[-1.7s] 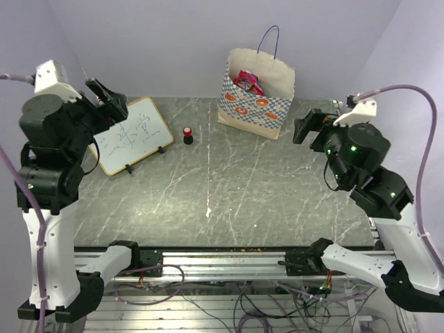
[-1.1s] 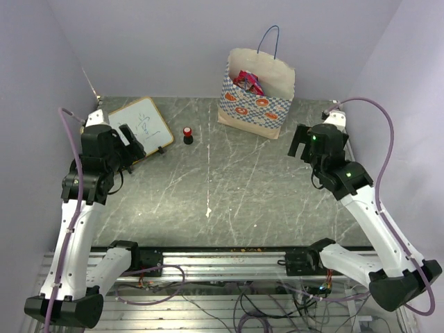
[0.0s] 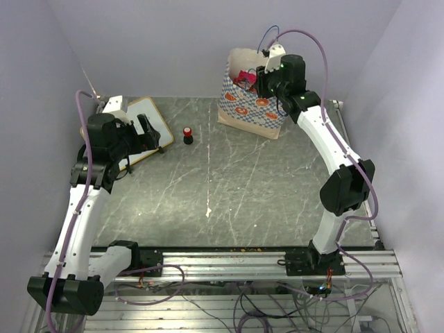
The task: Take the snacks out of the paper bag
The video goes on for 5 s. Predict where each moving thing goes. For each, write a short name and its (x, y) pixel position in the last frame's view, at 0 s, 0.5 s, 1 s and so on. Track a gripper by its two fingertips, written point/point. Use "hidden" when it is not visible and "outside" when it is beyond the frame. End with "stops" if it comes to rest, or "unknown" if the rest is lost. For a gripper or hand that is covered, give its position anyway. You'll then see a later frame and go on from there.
blue checkered paper bag: (256, 94) (246, 114) (235, 133) (230, 144) (228, 148) (228, 148) (228, 148) (228, 148) (207, 153) (178, 161) (157, 171)
red crisp bag: (248, 85) (238, 102) (228, 120) (222, 132) (219, 139) (219, 139) (219, 139) (219, 139) (203, 145) (182, 154) (166, 163)
green snack bag: hidden hidden hidden hidden (219, 161) (219, 161) (219, 161) (219, 161) (196, 164) (165, 169) (146, 175)
blue Slendy snack bag: hidden hidden hidden hidden (232, 161) (232, 161) (232, 161) (232, 161) (211, 167) (181, 175) (159, 183)
blue M&M's packet: hidden hidden hidden hidden (195, 154) (195, 154) (195, 154) (195, 154) (181, 152) (161, 150) (144, 151)
robot's left gripper: (136, 139)/(159, 135) (140, 139)/(162, 135) (146, 149)/(166, 143) (145, 158)/(162, 146) (152, 161)/(166, 146) (166, 158)/(178, 141) (175, 151)/(189, 137) (190, 151)/(201, 141) (198, 149)/(198, 149) (173, 130)/(173, 130) (143, 114)/(143, 114)
robot's right gripper: (254, 86)/(260, 83) (242, 103)/(243, 102) (205, 153)/(205, 152) (172, 174)/(179, 169) (220, 131)/(245, 122) (251, 98)/(274, 101) (244, 97)/(256, 101) (247, 95)/(250, 96) (247, 96)/(248, 96) (225, 112)/(225, 112) (195, 155)/(196, 155)

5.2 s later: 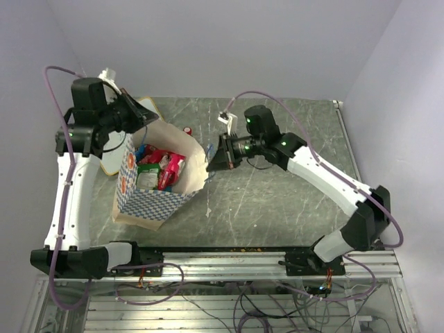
blue checkered paper bag: (157, 176) (166, 178) (173, 181) (175, 182) (176, 183) (175, 183) (175, 182) (174, 181) stops
red crisp bag: (164, 166) (176, 171) (186, 172) (188, 173) (190, 173) (189, 173) (187, 172) (183, 171) (184, 166) (191, 161) (207, 142)
green snack bag: (148, 178) (159, 182) (170, 183) (174, 185) (177, 186) (177, 186) (176, 186) (172, 186) (168, 186) (171, 186) (176, 185)
blue Slendy snack bag: (157, 187) (164, 190) (165, 191) hidden hidden hidden hidden hidden hidden (155, 187) (154, 187)
blue M&M's packet: (141, 153) (157, 153) (168, 155) (170, 156) (171, 158) (171, 158) (170, 158) (169, 156) (164, 157) (161, 159) (162, 161)
robot's left gripper: (158, 116)/(158, 116) (182, 125)/(182, 125) (190, 124)/(190, 124) (195, 136)/(195, 136) (193, 130)/(193, 130) (191, 123)/(191, 123) (190, 122)/(190, 122) (191, 120)/(191, 120) (192, 124)/(192, 124) (182, 122)/(182, 122) (178, 122)/(178, 122)
robot's right gripper: (207, 170)/(207, 170) (205, 200)/(205, 199) (203, 204)/(203, 204) (221, 197)/(233, 193) (213, 162)/(225, 141) (216, 185)/(211, 166) (208, 189)/(201, 173) (195, 189)/(194, 188) (184, 168)/(184, 167) (208, 143)/(209, 142) (222, 130)/(223, 129)

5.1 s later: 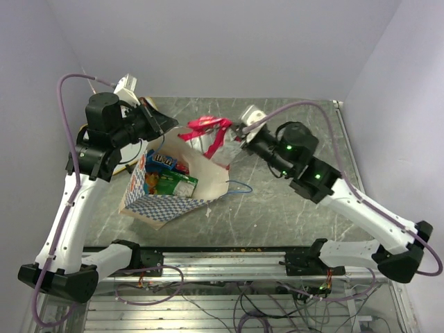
blue checkered paper bag: (172, 180) (172, 179) (172, 179) (172, 179) (172, 179) (172, 179) (175, 181) (186, 186) (185, 188) (178, 188) (178, 187)
red crisp bag: (210, 139) (283, 104) (291, 142) (293, 152) (286, 155) (285, 155) stops
green snack bag: (176, 185) (176, 185) (176, 185) (176, 185) (176, 185) (176, 185) (179, 186) (189, 187) (193, 193) (191, 196) (188, 197)
blue M&M's packet: (162, 161) (162, 161) (162, 161) (162, 161) (162, 161) (162, 161) (166, 162) hidden hidden hidden (193, 177)
small red snack packet: (180, 168) (180, 168) (180, 168) (180, 168) (180, 168) (180, 168) (182, 169) (197, 175) hidden hidden hidden
robot's left gripper: (178, 122)/(178, 122) (179, 121)/(179, 121) (181, 125)/(181, 125) (181, 126)/(181, 126) (183, 126)/(183, 126) (184, 125)/(184, 125) (185, 123)/(185, 123) (224, 133)/(224, 133) (239, 167)/(239, 167) (209, 168)/(209, 168) (206, 165)/(206, 165)
robot's right gripper: (229, 124)/(230, 123) (298, 87)/(300, 87) (270, 140)/(275, 136) (274, 121)/(292, 120) (279, 139)/(286, 149) (278, 135)/(285, 144) (257, 150)/(263, 159) (247, 150)/(257, 152) (233, 200)/(240, 199) (199, 223)/(207, 218) (200, 214)/(211, 200)

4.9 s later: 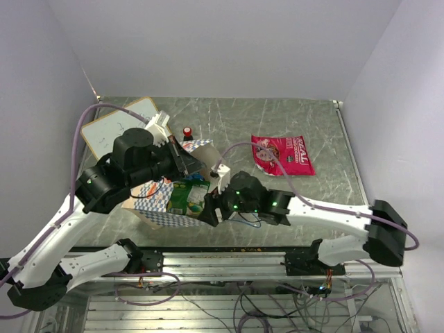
blue checkered paper bag: (178, 187) (180, 187) (179, 195) (180, 194) (180, 193) (180, 195) (181, 195) (183, 197) (182, 196) (180, 194) (179, 192)
blue M&M's packet: (194, 177) (192, 176) (194, 177) (192, 174) (189, 172) (192, 175) (194, 175) (194, 174) (194, 172) (193, 169) (193, 167)
robot's left gripper: (205, 165)/(205, 165) (204, 166)/(204, 166) (210, 139)/(210, 139) (188, 147)/(188, 147) (193, 150)/(193, 150) (206, 149)/(206, 149) (204, 152)/(204, 152) (209, 154)/(209, 154) (207, 155)/(207, 155) (203, 156)/(203, 156) (201, 150)/(201, 150)
robot's right gripper: (198, 218)/(208, 207) (201, 194)/(205, 173) (178, 227)/(176, 206) (172, 208)/(176, 187) (184, 202)/(188, 181) (182, 208)/(184, 191) (188, 192)/(188, 191) (199, 185)/(199, 184) (183, 207)/(185, 181) (178, 206)/(182, 186) (189, 191)/(190, 187)

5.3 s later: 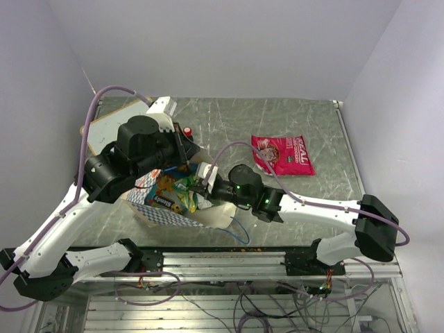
green snack bag: (192, 192) (210, 178) (258, 155) (274, 178) (277, 189) (277, 189) (276, 175) (275, 149) (276, 138) (279, 145) (281, 151)
robot's left gripper: (200, 148)/(200, 148) (199, 144)/(199, 144) (193, 138)/(193, 138) (193, 137)/(193, 137) (198, 143)/(198, 143) (199, 145)/(199, 145) (199, 145)/(199, 145) (200, 147)/(200, 147) (197, 147)/(197, 147) stops
robot's right gripper: (190, 188)/(190, 187) (206, 176)/(206, 175) (259, 137)/(260, 136) (284, 133)/(285, 133) (272, 163)/(286, 163) (286, 184)/(304, 192) (280, 190)/(282, 191) (281, 155)/(282, 156) (281, 149)/(281, 149) (287, 148)/(294, 153) (252, 138)/(263, 139)

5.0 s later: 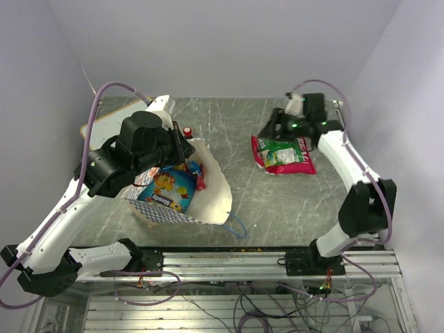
blue checkered paper bag: (180, 187) (180, 189) (183, 193) (184, 193) (186, 190) (203, 187) (210, 187) (208, 189) (204, 189) (198, 187) (191, 187)
blue Slendy snack bag: (168, 189) (170, 192) (172, 195) (173, 195) (175, 194) hidden (204, 182) (200, 184) (196, 184) (192, 184) (187, 185)
blue M&M's packet: (194, 169) (195, 170) (198, 171) (198, 171) (199, 167) (215, 164) (227, 169) (228, 171) (229, 171) hidden hidden
small red snack packet: (200, 179) (201, 180) (202, 182) (202, 181) (203, 178) (217, 176) (230, 179) (232, 181) (230, 183) (224, 186) (216, 192)
robot's left gripper: (195, 149)/(195, 149) (204, 154)/(204, 154) (216, 157)/(216, 157) (210, 160)/(210, 160) (209, 152)/(209, 152) (231, 123)/(231, 123) (210, 121)/(210, 121) (210, 147)/(210, 147) (193, 134)/(193, 134) (190, 132)/(190, 132) (179, 132)/(179, 132)
robot's right gripper: (258, 136)/(270, 138) (228, 177)/(238, 178) (221, 198)/(234, 197) (214, 154)/(229, 148) (214, 139)/(214, 138) (238, 140)/(239, 140) (229, 168)/(230, 168) (235, 170)/(243, 167) (260, 148)/(286, 144) (253, 178)/(273, 178) (224, 209)/(243, 206)

